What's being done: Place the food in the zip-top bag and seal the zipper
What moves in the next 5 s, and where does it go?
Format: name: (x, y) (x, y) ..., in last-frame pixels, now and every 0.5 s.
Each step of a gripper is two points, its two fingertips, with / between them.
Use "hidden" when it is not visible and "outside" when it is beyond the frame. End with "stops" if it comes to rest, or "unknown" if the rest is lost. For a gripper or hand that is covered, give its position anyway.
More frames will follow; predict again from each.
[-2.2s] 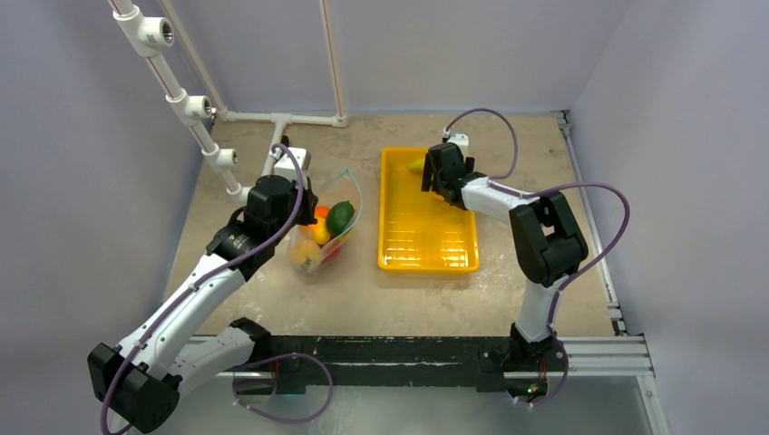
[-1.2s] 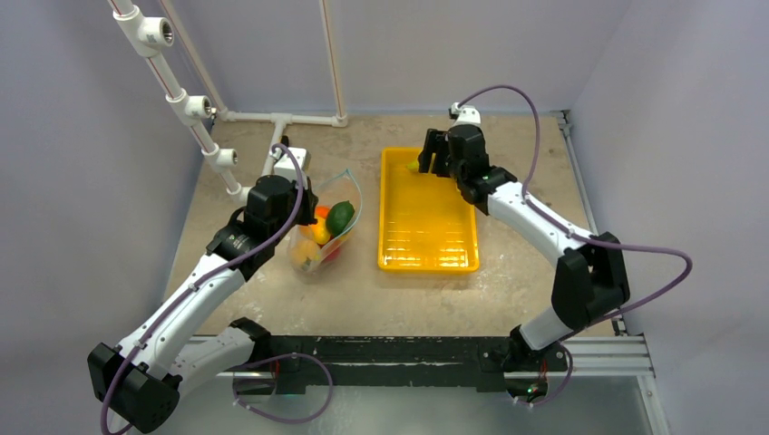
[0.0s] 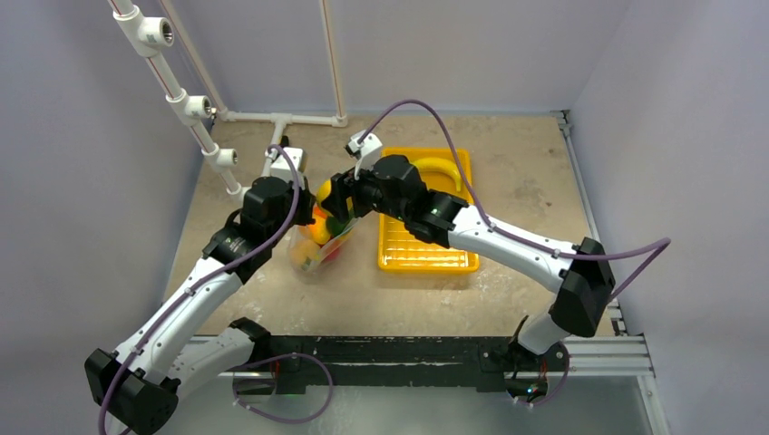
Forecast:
yellow lemon: (330, 195) (328, 203) (328, 212) (326, 212) (325, 209) stops
robot's right gripper: (325, 201)/(346, 187) (320, 209)/(341, 196) (316, 211)/(343, 200) (318, 208)/(350, 195) (332, 181)/(365, 172) (380, 172)/(414, 168) (415, 160)/(449, 158) (422, 169)/(455, 170) (410, 162)/(439, 173) (411, 155)/(433, 176) (423, 153)/(440, 175)

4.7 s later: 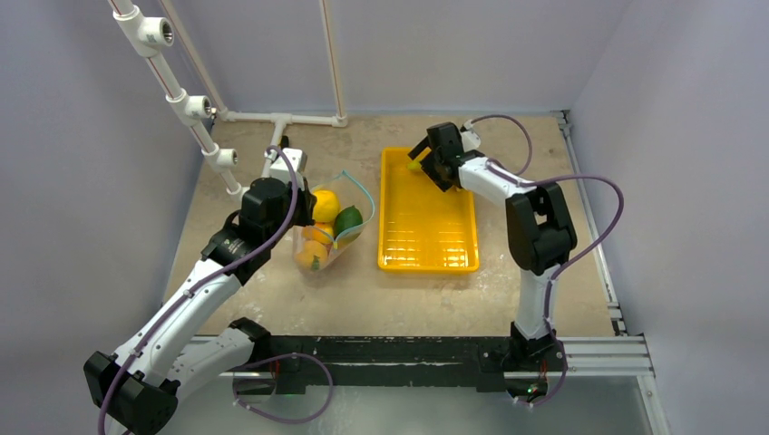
yellow banana bunch: (437, 169) (437, 169) (437, 169) (437, 170) (435, 172) (430, 149) (398, 150) (370, 159) (339, 187) (331, 205) (326, 222)
green avocado: (347, 222) (347, 222) (347, 222) (347, 222) (347, 222) (347, 222) (347, 222) (347, 223) (347, 226) (342, 233) (342, 238)
robot's right gripper: (415, 156)/(434, 178) (427, 153)/(442, 174) (427, 156)/(436, 169) (430, 164)/(432, 168) (425, 168)/(430, 173) (420, 152)/(425, 155) (387, 162)/(392, 162) (359, 175)/(364, 173) (330, 202)/(335, 199) (322, 226)/(328, 222) (318, 240)/(325, 237)

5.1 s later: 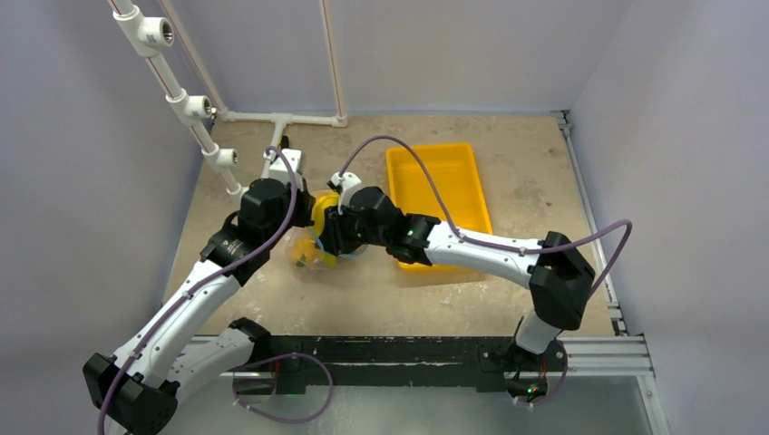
clear zip-top bag: (326, 232) (326, 233) (327, 232) (327, 231) (327, 230) (327, 229) (328, 224) (332, 233) (335, 233) (341, 234) (345, 236)
yellow banana bunch: (326, 225) (324, 227) (323, 228) (324, 228) (324, 227) (324, 226) (326, 220) (341, 232) stops
green avocado: (342, 239) (342, 241) (342, 242) (344, 240) (344, 239) (344, 237) (340, 230) (351, 233) (354, 229) stops
orange with green leaf: (303, 250) (302, 249) (302, 249) (302, 249) (305, 251) (307, 252) (313, 252) (318, 267) (333, 268) (350, 262) (354, 260)
robot's left gripper: (314, 198)/(314, 198) (314, 197)/(314, 197) (314, 198)/(314, 198) (314, 198)/(314, 198) (314, 198)/(314, 198) (314, 197)/(314, 197) (315, 197)/(315, 197) (335, 212)/(335, 212) (343, 214)/(343, 214) (331, 220)/(331, 220) (331, 227)/(331, 227)
robot's right gripper: (318, 243)/(324, 239) (309, 243)/(328, 233) (320, 220)/(343, 212) (345, 227)/(370, 225) (354, 242)/(365, 241) (356, 230)/(356, 230) (346, 213)/(346, 213) (343, 217)/(343, 217) (347, 210)/(347, 210) (332, 199)/(332, 199) (323, 197)/(335, 191)

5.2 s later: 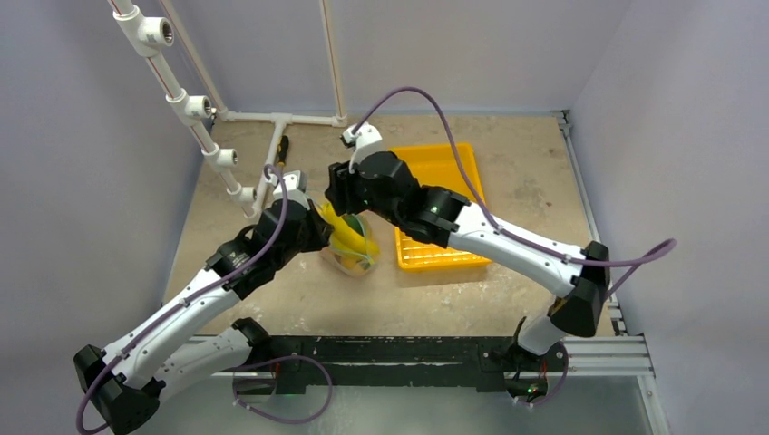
clear zip-top bag: (346, 237) (345, 237) (345, 237) (345, 237) (345, 237) (345, 236) (345, 236) (342, 237) (340, 253) (336, 278) (329, 298)
yellow banana bunch: (346, 231) (345, 229) (345, 228) (345, 228) (345, 228) (345, 228) (345, 228) (342, 232) (336, 249) (332, 275) (326, 298)
orange with green leaf: (356, 260) (355, 260) (354, 260) (354, 260) (354, 260) (354, 260) (354, 260) (354, 262) (353, 277) (363, 294) (374, 304)
robot's left gripper: (332, 227)/(332, 227) (334, 226)/(334, 226) (335, 226)/(335, 226) (335, 226)/(335, 226) (336, 226)/(336, 226) (336, 227)/(336, 227) (336, 226)/(336, 226) (319, 222)/(330, 221) (298, 206)/(325, 210) (299, 206)/(324, 219) (324, 231)/(338, 258)
robot's right gripper: (326, 191)/(345, 183) (351, 222)/(368, 210) (353, 266)/(372, 250) (358, 270)/(376, 258) (362, 255)/(372, 250) (362, 260)/(373, 253) (369, 258)/(369, 258) (363, 257)/(363, 257) (347, 250)/(347, 250) (338, 256)/(338, 256) (335, 269)/(335, 268)

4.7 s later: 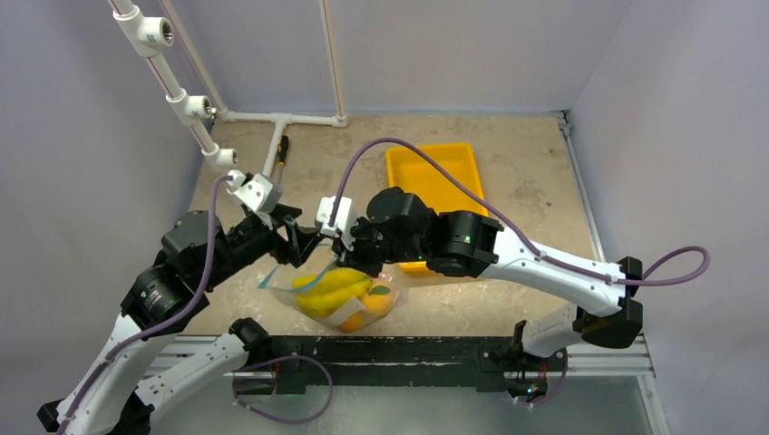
clear zip-top bag: (333, 292) (326, 301) (332, 308) (332, 304) (326, 296) stops
yellow banana bunch: (330, 291) (323, 302) (329, 310) (329, 306) (323, 297) stops
yellow-orange fruit: (350, 318) (343, 327) (353, 335) (351, 331) (341, 321) (350, 316) (343, 317) stops
robot's left gripper: (306, 212)/(326, 229) (327, 238)/(338, 268) (333, 252)/(339, 285) (334, 265)/(334, 303) (339, 257)/(344, 292) (337, 262)/(342, 283) (336, 270)/(336, 270) (336, 269)/(336, 269) (340, 266)/(340, 266) stops
robot's right gripper: (336, 260)/(336, 260) (334, 276)/(334, 276) (337, 282)/(337, 282) (336, 273)/(336, 273) (333, 271)/(333, 271) (330, 260)/(330, 260) (332, 262)/(332, 261) (340, 255)/(343, 243) (355, 269)/(359, 247) (344, 265)/(347, 246) (340, 268)/(341, 258)

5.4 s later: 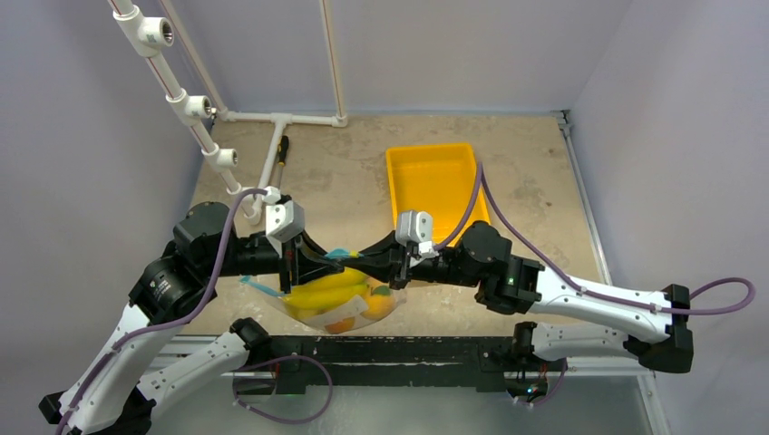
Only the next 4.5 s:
clear zip-top bag: (328, 294) (331, 296) (351, 304) (363, 310) stops
yellow banana bunch: (324, 292) (328, 293) (343, 301) (352, 305) stops
orange with green leaf: (377, 302) (379, 303) (390, 316) (396, 323) stops
yellow-orange fruit: (340, 321) (342, 322) (361, 329) (373, 333) stops
robot's left gripper: (345, 266)/(345, 266) (345, 267)/(346, 270) (342, 260)/(346, 276) (355, 267)/(357, 281) (359, 271)/(360, 280) (361, 275)/(361, 279) (361, 279)/(361, 279) (361, 275)/(361, 275) stops
robot's right gripper: (341, 261)/(341, 261) (341, 264)/(341, 264) (350, 283)/(350, 283) (351, 283)/(351, 283) (351, 284)/(351, 284) (350, 284)/(350, 284) (350, 285)/(350, 285) (357, 281)/(357, 281) (355, 291)/(357, 280) (345, 301)/(348, 278)

